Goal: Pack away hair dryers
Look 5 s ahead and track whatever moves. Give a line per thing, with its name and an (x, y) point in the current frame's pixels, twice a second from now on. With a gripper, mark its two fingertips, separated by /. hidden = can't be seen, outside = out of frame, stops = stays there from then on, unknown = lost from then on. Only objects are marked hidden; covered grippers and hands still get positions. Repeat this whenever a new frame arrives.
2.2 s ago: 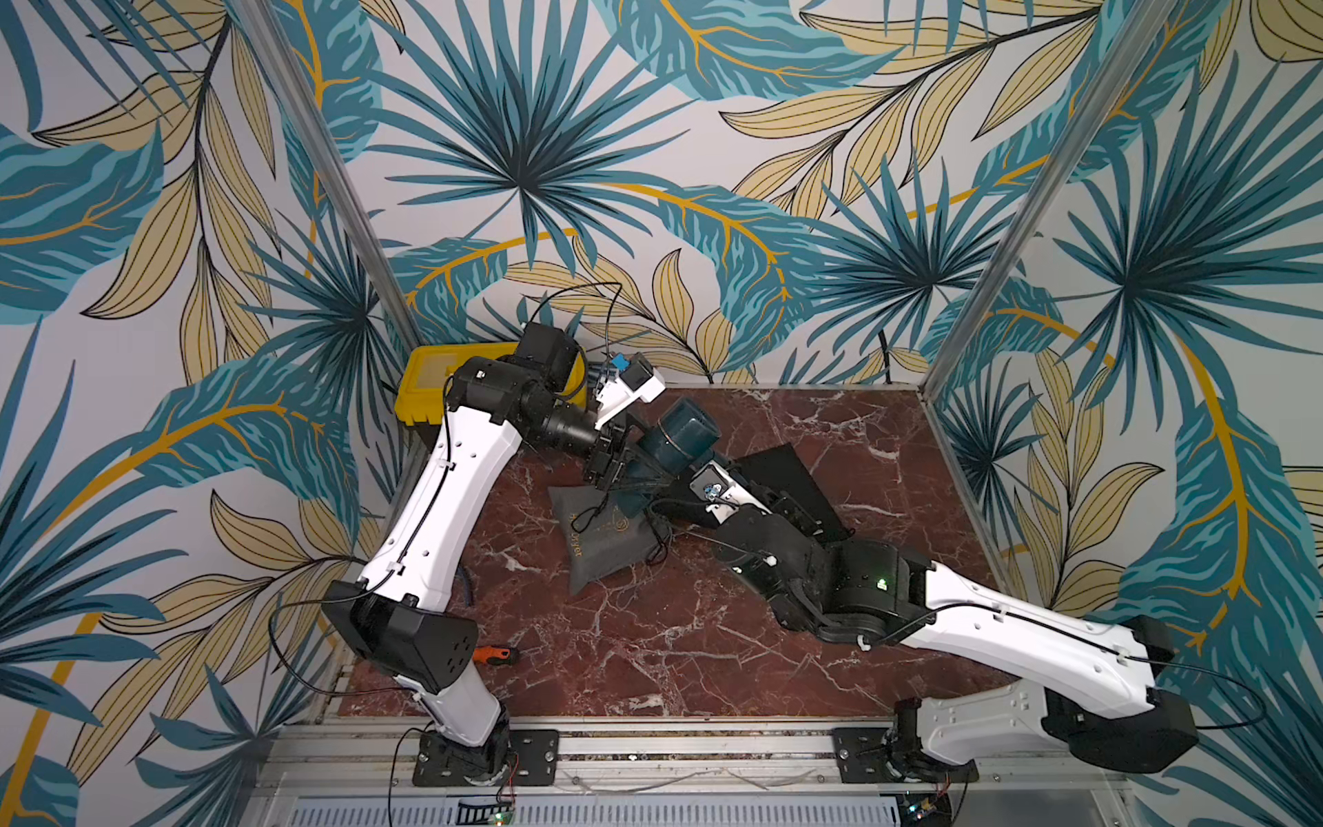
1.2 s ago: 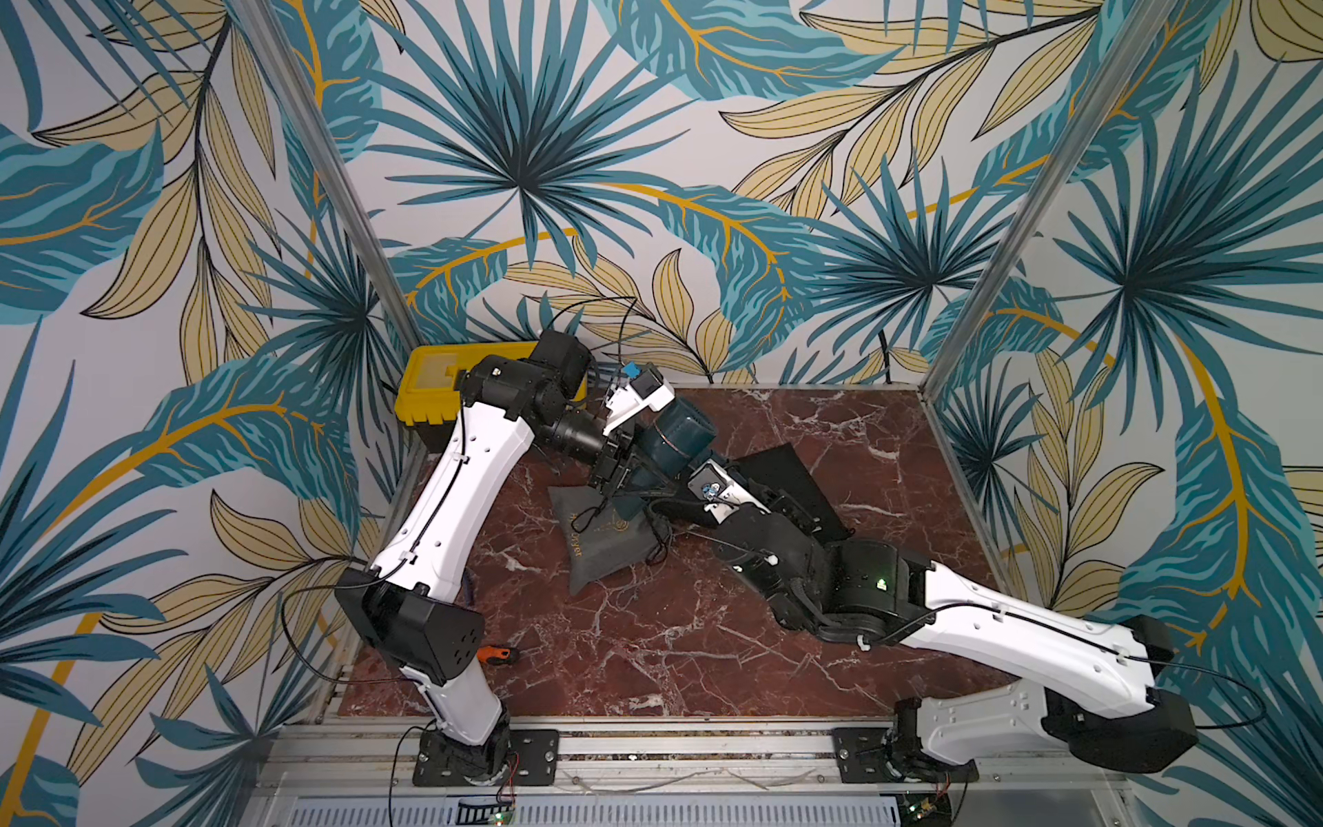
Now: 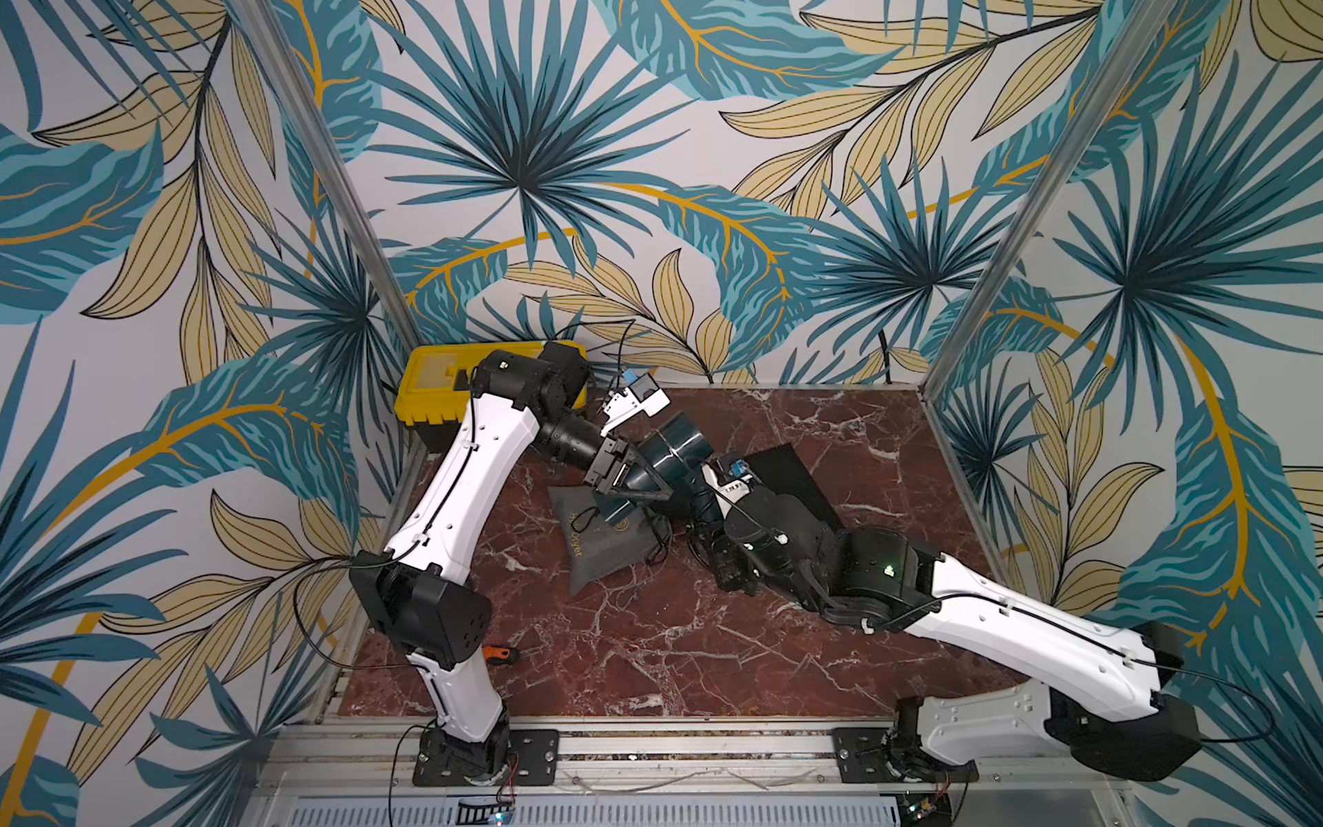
teal hair dryer: (676, 471) (701, 478) (705, 469) (707, 470) (702, 472) (690, 465) (683, 459) (692, 455) (687, 448) stops
robot's left gripper: (670, 485)/(674, 493) (692, 488)/(692, 504) (704, 483)/(700, 493) (706, 487)/(700, 496) (705, 491)/(701, 501) (702, 480)/(695, 490) (700, 471)/(690, 481) (698, 461)/(690, 473) stops
robot's right gripper: (691, 528)/(709, 519) (727, 541)/(760, 515) (756, 546)/(788, 521) (747, 540)/(763, 526) (715, 546)/(729, 533) (678, 515)/(687, 507) (666, 504)/(681, 495) (716, 528)/(732, 516) (680, 520)/(694, 512) (678, 513)/(682, 511) (670, 512)/(685, 503)

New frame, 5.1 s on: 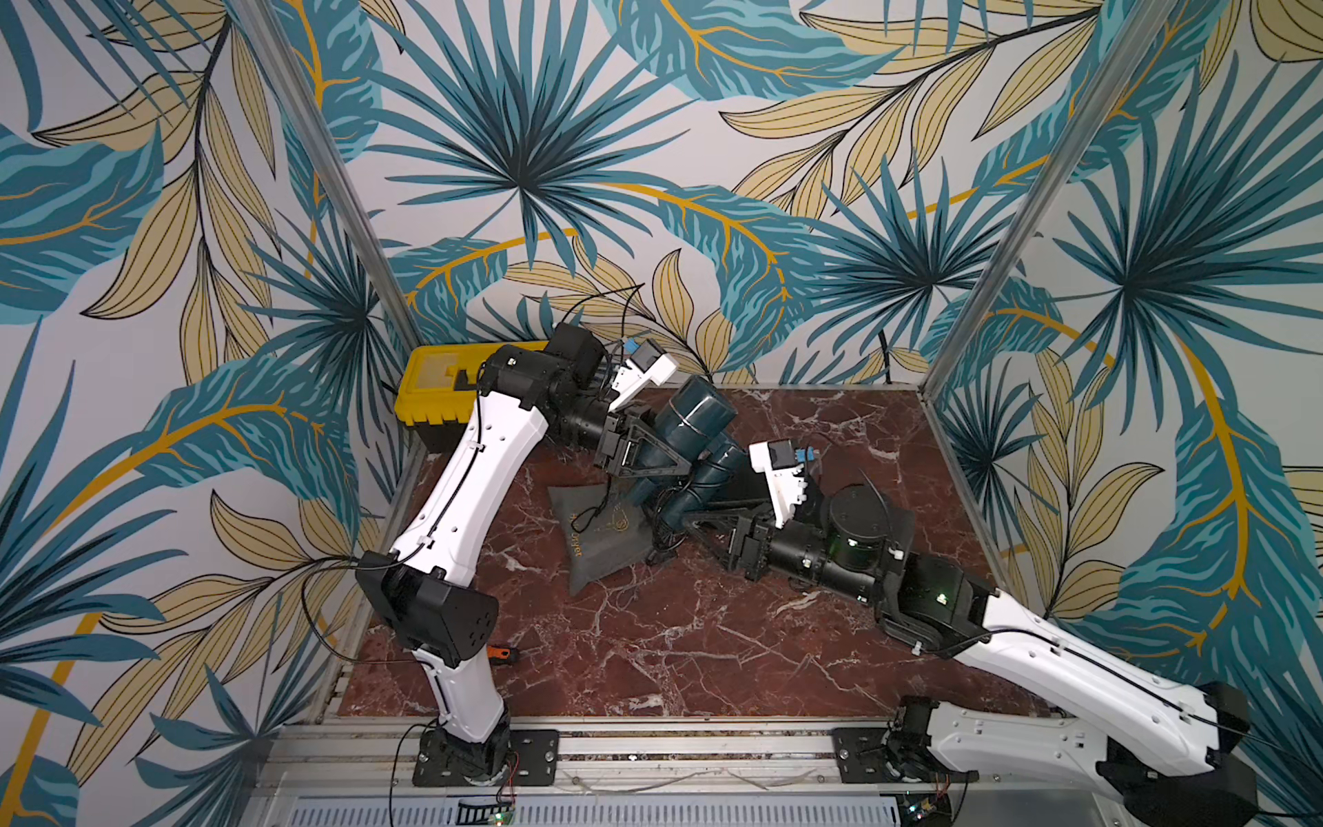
teal hair dryer: (688, 447) (686, 440) (685, 441) (687, 442) (722, 441) (757, 440) (930, 480) (966, 496) stops
robot's left gripper: (696, 453)/(688, 463) (695, 444)/(686, 451) (695, 445)/(686, 451) (694, 445)/(685, 452) (701, 446)/(685, 456) (689, 422)/(688, 446) (728, 517)/(746, 564) (788, 528)/(809, 573) (799, 534)/(812, 564) stops
robot's right gripper: (683, 513)/(701, 503) (678, 513)/(696, 503) (670, 493)/(688, 483) (664, 484)/(675, 478) (675, 482)/(688, 477) (740, 476)/(756, 475) (920, 523)/(943, 533) (935, 534)/(958, 545) stops

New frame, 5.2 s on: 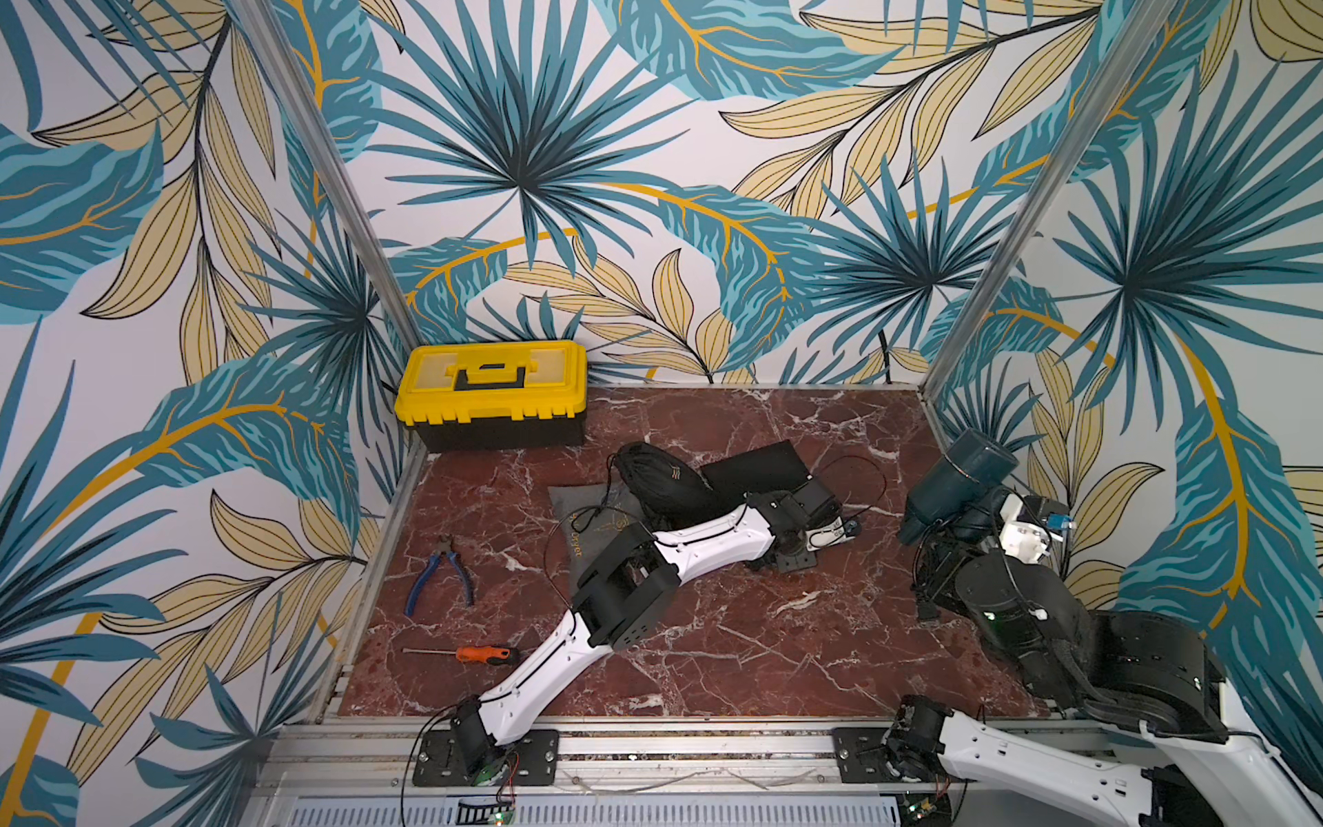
teal hair dryer: (959, 494) (958, 494) (951, 497) (943, 502) (935, 512) (903, 556) (848, 577) (803, 579) (786, 579) stops
black drawstring bag with grey lining: (771, 500) (771, 499) (772, 488) (776, 505) (781, 529) (776, 521) (788, 517) (788, 519) (785, 527) (779, 538) (775, 541)
robot's left gripper: (798, 545)/(801, 556) (798, 549)/(798, 550) (799, 521)/(799, 522) (795, 518)/(795, 518) (793, 571)/(793, 571) (782, 540)/(783, 540) (802, 510)/(802, 510) (807, 502)/(807, 503) (805, 523)/(805, 523) (800, 533)/(800, 534) (801, 547)/(801, 547)
robot's right gripper: (931, 535)/(954, 545) (930, 534)/(953, 543) (930, 536)/(953, 545) (919, 543)/(942, 552) (914, 548)/(937, 556) (889, 593)/(911, 601) (828, 611)/(847, 618) (792, 610)/(809, 618) (767, 603)/(785, 609) (784, 597)/(801, 605) (768, 599)/(783, 606)

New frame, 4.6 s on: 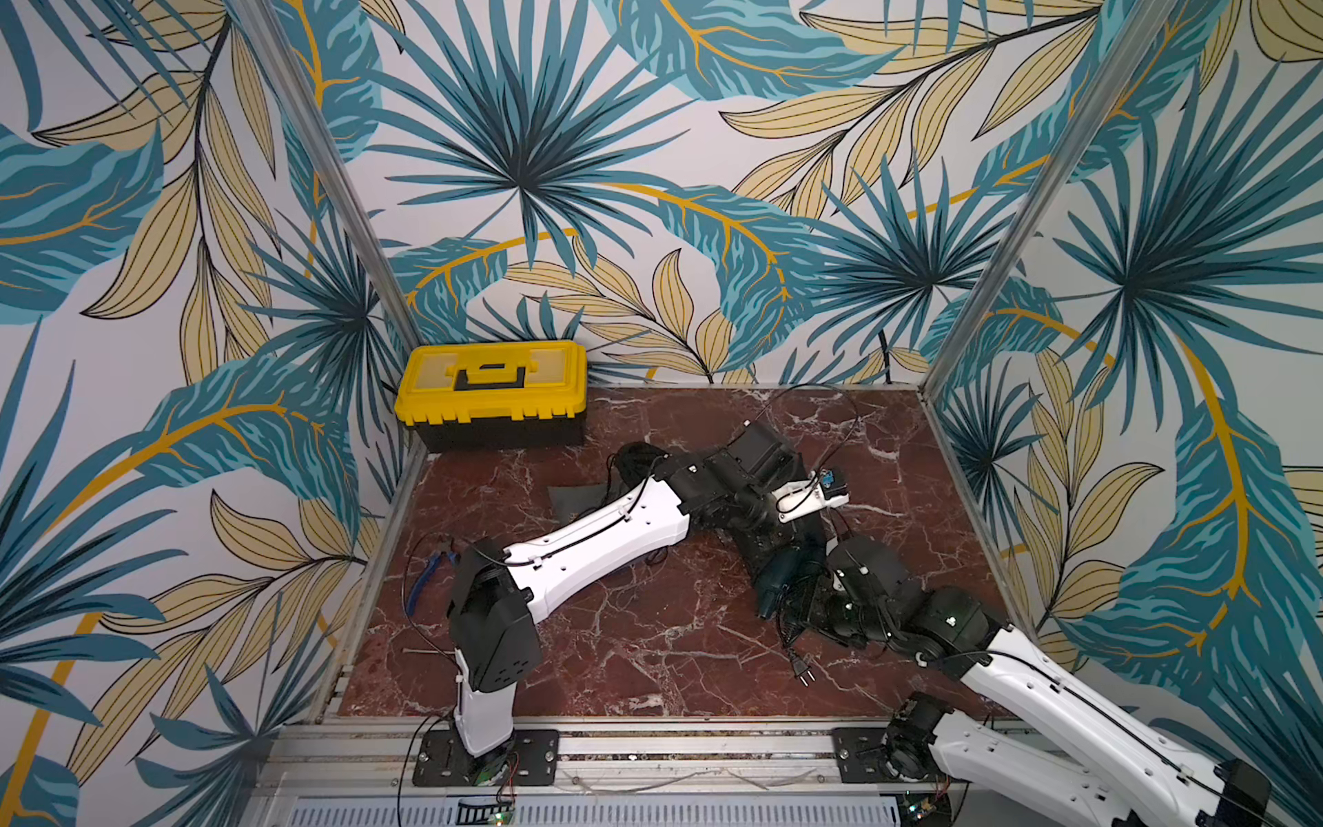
teal hair dryer: (783, 577) (777, 579) (779, 579) (786, 579) hidden (761, 573) (768, 574) (761, 560) hidden hidden hidden
black drawstring bag with grey lining: (777, 540) (774, 541) (796, 529) (797, 552) (786, 577) (755, 574) (758, 569) (754, 555) (759, 554) (763, 554) (794, 540)
robot's left gripper: (802, 538)/(802, 538) (801, 550)/(801, 550) (798, 580)/(798, 581) (798, 597)/(798, 597) (807, 575)/(807, 576) (785, 534)/(785, 534) (782, 512)/(782, 512) (783, 498)/(783, 498) (785, 499)/(785, 499) (785, 496)/(785, 496) (757, 488)/(757, 488)
robot's right gripper: (782, 599)/(798, 607) (767, 600)/(783, 606) (785, 594)/(800, 601) (801, 586)/(817, 595) (796, 568)/(817, 582) (822, 551)/(848, 568) (801, 570)/(823, 583) (790, 564)/(811, 576) (798, 547)/(818, 557) (819, 556)/(820, 557) (821, 503)/(821, 503)

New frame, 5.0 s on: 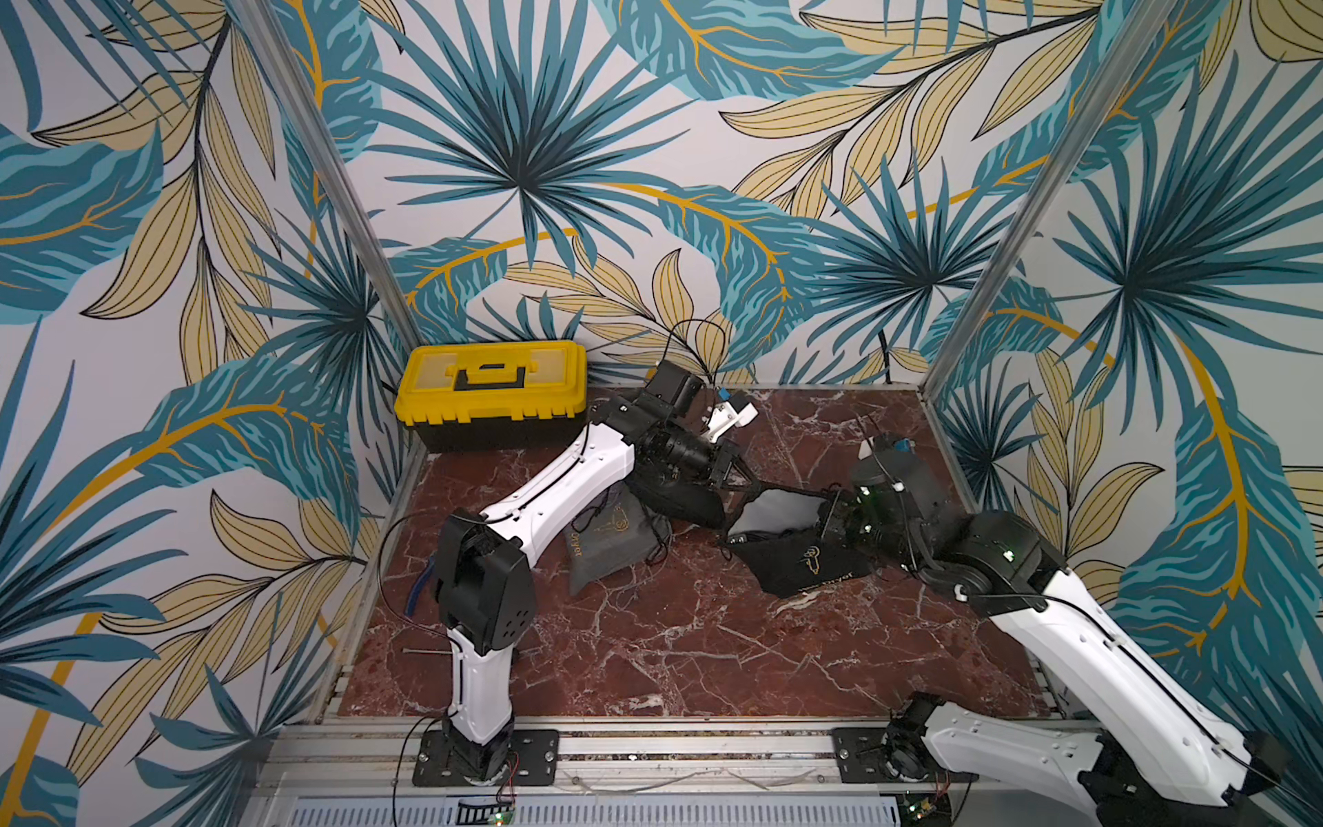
black drawstring bag with grey lining: (794, 540) (763, 535) (761, 547) (764, 555) (765, 556) (765, 556) (765, 556) (764, 557) stops
robot's left gripper: (757, 488)/(757, 488) (758, 475)/(758, 475) (756, 501)/(756, 501) (763, 508)/(764, 508) (763, 510)/(763, 510) (763, 510)/(763, 510) (763, 510)/(763, 510) (763, 510)/(763, 510) (763, 510)/(763, 510) (761, 510)/(767, 511) (706, 489)/(720, 495)
robot's right gripper: (821, 503)/(821, 503) (806, 540)/(806, 540) (800, 557)/(822, 565) (798, 564)/(817, 579) (798, 547)/(813, 565) (795, 545)/(805, 563) (790, 536)/(796, 553) (790, 542)/(796, 559) (794, 550)/(794, 550) (813, 522)/(813, 523) (803, 502)/(803, 502)

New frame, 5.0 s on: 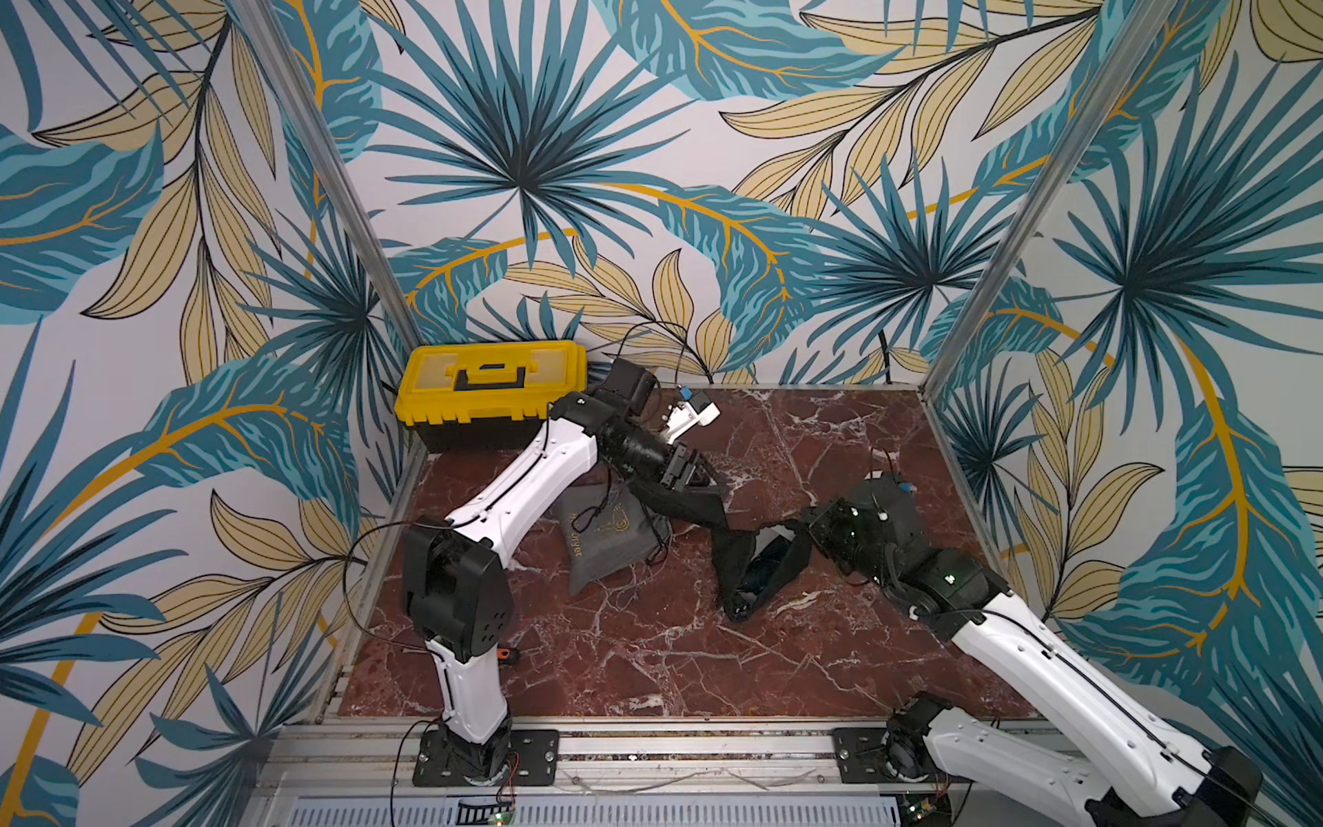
black drawstring bag with grey lining: (759, 566) (762, 560) (763, 558) (764, 557) (765, 554) (767, 554) (761, 531) (773, 539) (776, 538) (770, 533) (771, 523)
robot's left gripper: (712, 486)/(726, 491) (682, 595)/(691, 628) (695, 573)/(708, 613) (716, 592)/(720, 609) (716, 595)/(718, 600) (708, 596)/(708, 596) (683, 539)/(683, 539) (660, 490)/(660, 490) (635, 456)/(635, 456) (618, 448)/(618, 448) (610, 443)/(610, 443)
robot's right gripper: (804, 506)/(804, 506) (788, 490)/(789, 490) (791, 486)/(792, 486) (790, 485)/(790, 486) (794, 483)/(795, 483) (796, 482)/(796, 483) (830, 475)/(830, 475) (907, 493)/(907, 494) (936, 506)/(937, 507) (952, 509)/(952, 510) (961, 513)/(961, 513)

